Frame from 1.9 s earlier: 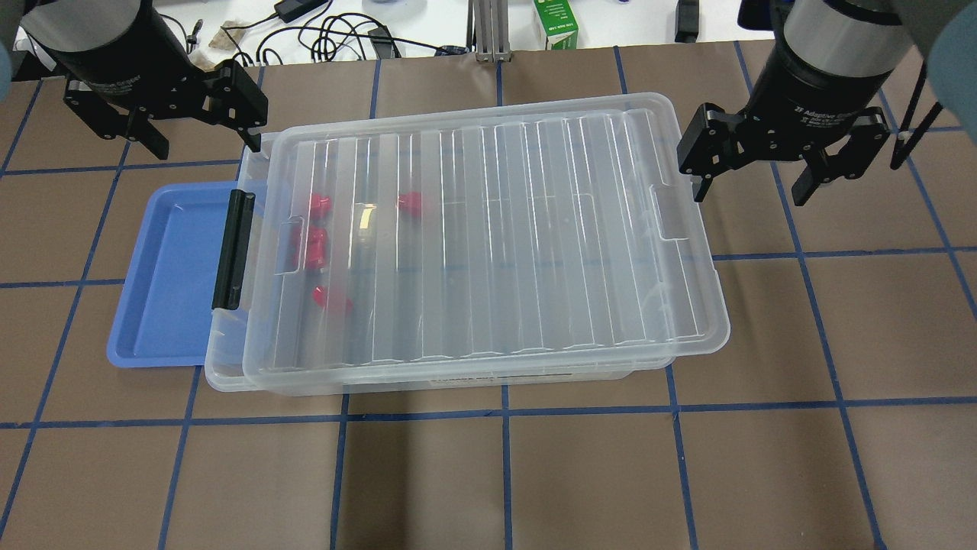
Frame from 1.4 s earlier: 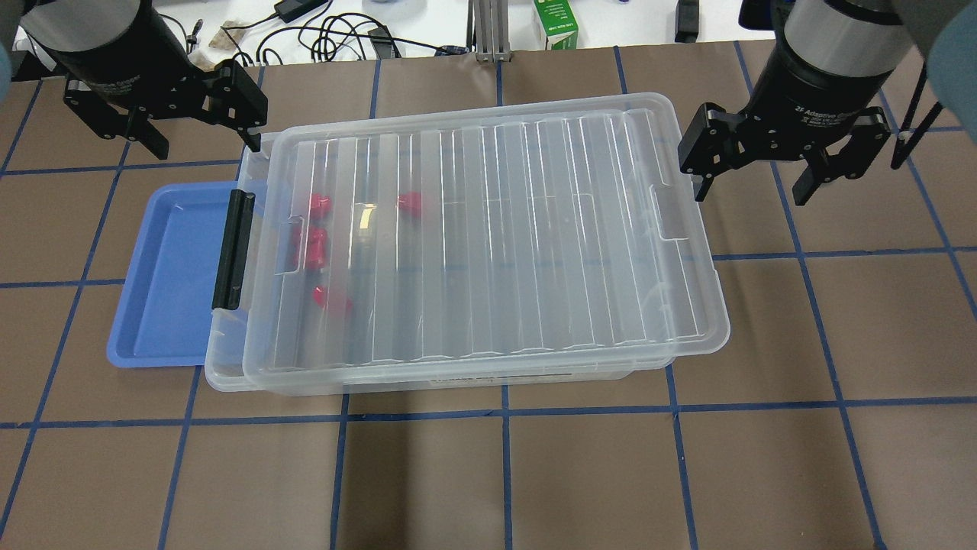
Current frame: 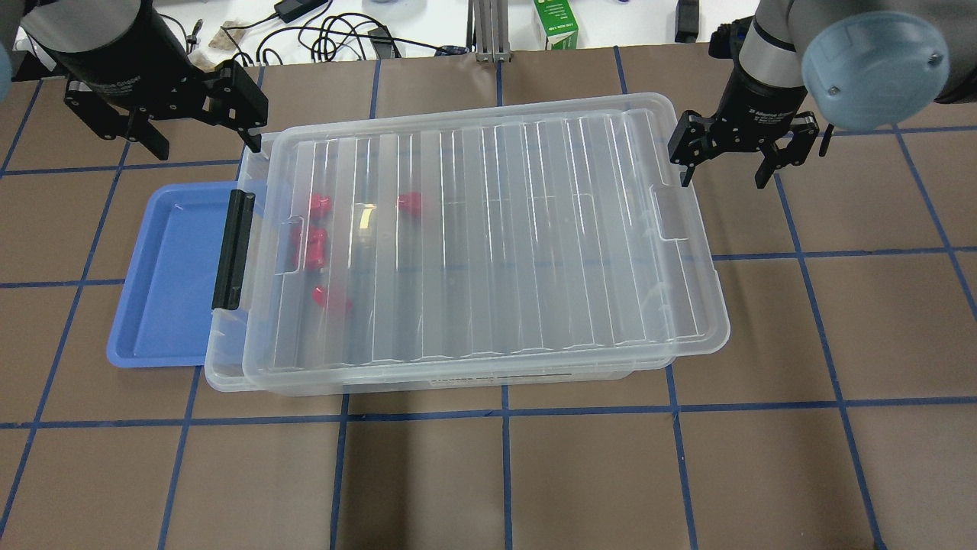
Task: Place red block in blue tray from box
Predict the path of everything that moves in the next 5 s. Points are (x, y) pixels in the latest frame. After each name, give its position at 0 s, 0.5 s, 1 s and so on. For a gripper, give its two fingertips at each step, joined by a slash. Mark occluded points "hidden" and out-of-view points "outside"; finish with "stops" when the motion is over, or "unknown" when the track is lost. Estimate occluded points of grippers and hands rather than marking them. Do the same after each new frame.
clear plastic box lid: (479, 234) (479, 234) (479, 234) (504, 232) (538, 229) (560, 227) (581, 225) (597, 225) stops
robot's left gripper: (170, 152)/(255, 144) (170, 152)/(255, 145) (170, 153)/(255, 145) (170, 152)/(255, 145) (170, 152)/(255, 145) (171, 153)/(255, 145) (172, 154)/(257, 146) (174, 154)/(259, 146) (175, 154)/(260, 146) (181, 161)/(264, 153) (223, 210)/(295, 210)
robot's right gripper: (686, 181)/(755, 183) (677, 188)/(742, 192) (678, 184)/(741, 186) (702, 182)/(766, 182) (734, 179)/(800, 178) (761, 177)/(827, 175) (779, 176)/(845, 173) (796, 177)/(863, 175) (799, 176)/(867, 174) (805, 165)/(875, 162) (824, 157)/(902, 153)

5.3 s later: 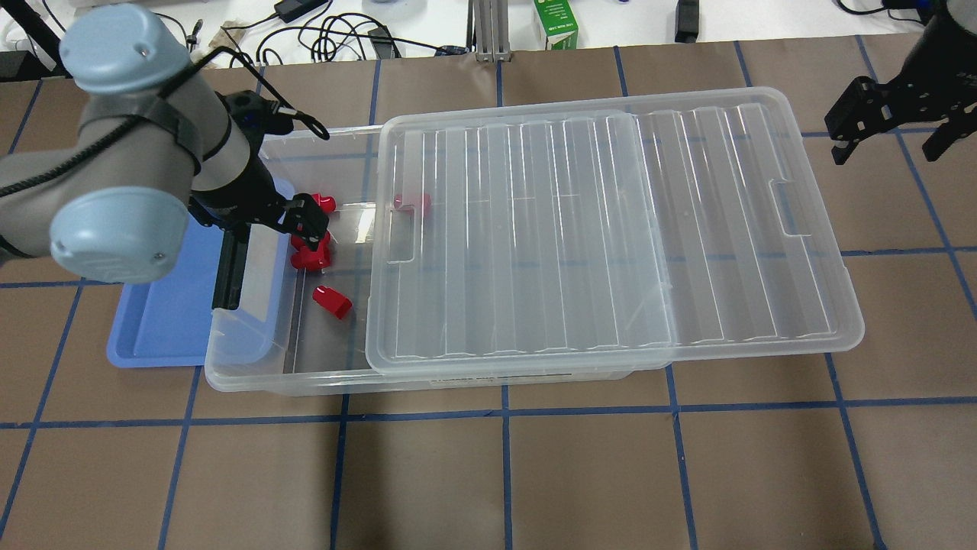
robot's left gripper: (250, 237)/(314, 244) (278, 257)/(335, 268) (286, 270)/(345, 259) (290, 287)/(343, 256) (299, 306)/(345, 266) (309, 328)/(348, 284) (316, 325)/(352, 282) (318, 322)/(352, 279) (320, 325)/(354, 282) stops
robot's right gripper: (841, 157)/(926, 154) (854, 163)/(944, 160) (849, 169)/(939, 166) (847, 174)/(936, 170) (845, 178)/(933, 174) (843, 180)/(931, 177) (836, 183)/(926, 180) (805, 184)/(894, 185) (814, 183)/(903, 183) stops

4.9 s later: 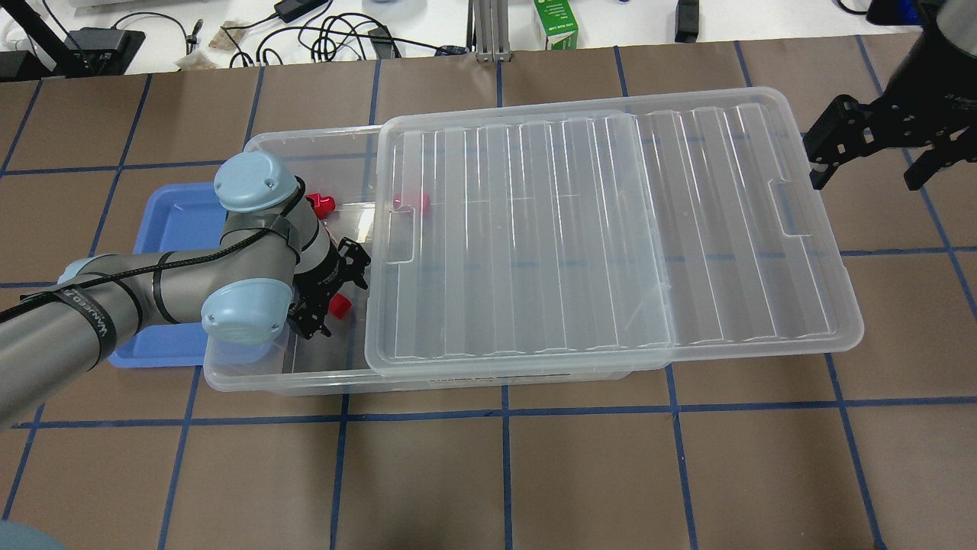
red block: (331, 301) (330, 302) (331, 302) (330, 297) (328, 286) (325, 275) (295, 243) (234, 210) (154, 215) (164, 243) (179, 264)
robot's left gripper: (327, 329)/(360, 286) (323, 331)/(356, 288) (325, 332)/(355, 292) (335, 320)/(347, 304) (333, 305)/(345, 290) (329, 293)/(342, 278) (296, 266)/(312, 251) (232, 227)/(255, 216) (151, 230)/(175, 224) (155, 269)/(175, 265) (168, 282)/(186, 278)

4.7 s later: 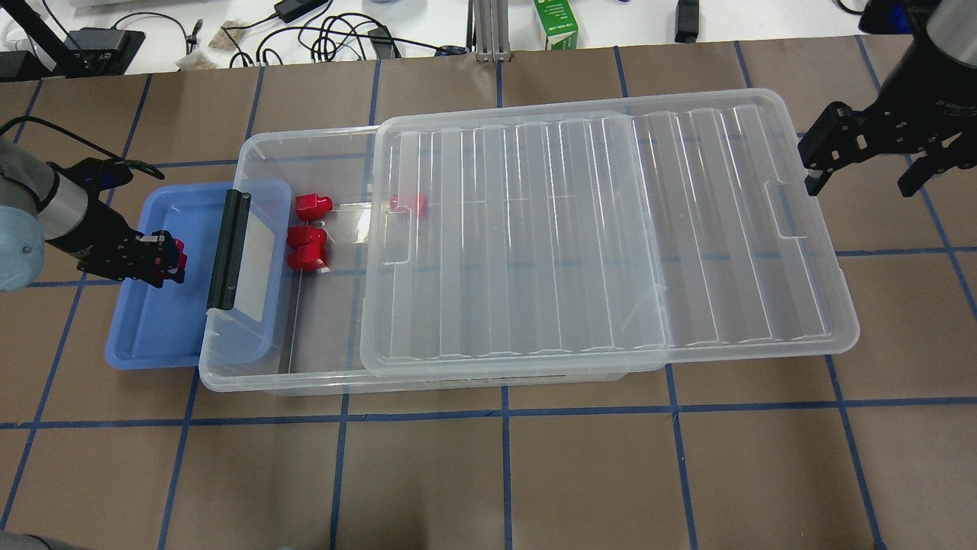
clear plastic box lid: (598, 226) (598, 226) (598, 226) (598, 226) (598, 226) (598, 226) (596, 226) (580, 227) (554, 229) (515, 232) (482, 235)
red block: (173, 254) (184, 272) (192, 284) stops
robot's left gripper: (162, 280)/(180, 275) (172, 285)/(191, 280) (139, 265)/(191, 251) (128, 207)/(193, 198) (182, 179)/(255, 176) (192, 172)/(267, 172) (186, 160)/(262, 161) stops
robot's right gripper: (813, 188)/(899, 189) (808, 195)/(894, 196) (812, 191)/(897, 192) (853, 186)/(932, 189) (843, 194)/(915, 195) (830, 211)/(898, 212) (823, 221)/(890, 222) (810, 223)/(876, 226) (782, 218)/(848, 224) (742, 216)/(809, 223) (704, 218)/(770, 226)

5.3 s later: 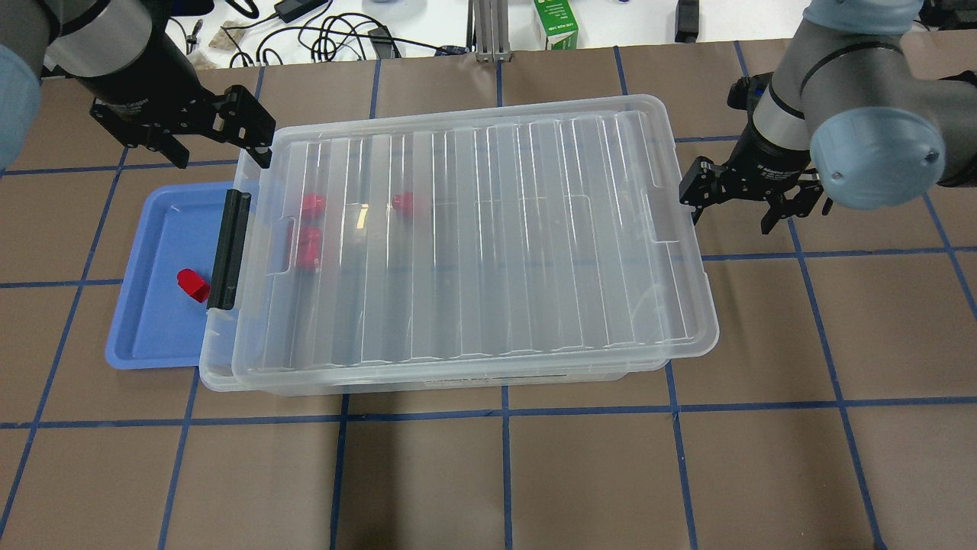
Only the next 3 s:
robot's right gripper: (695, 219)/(762, 227) (699, 194)/(768, 202) (722, 158)/(805, 170) (687, 185)/(773, 198) (691, 189)/(778, 202) stops

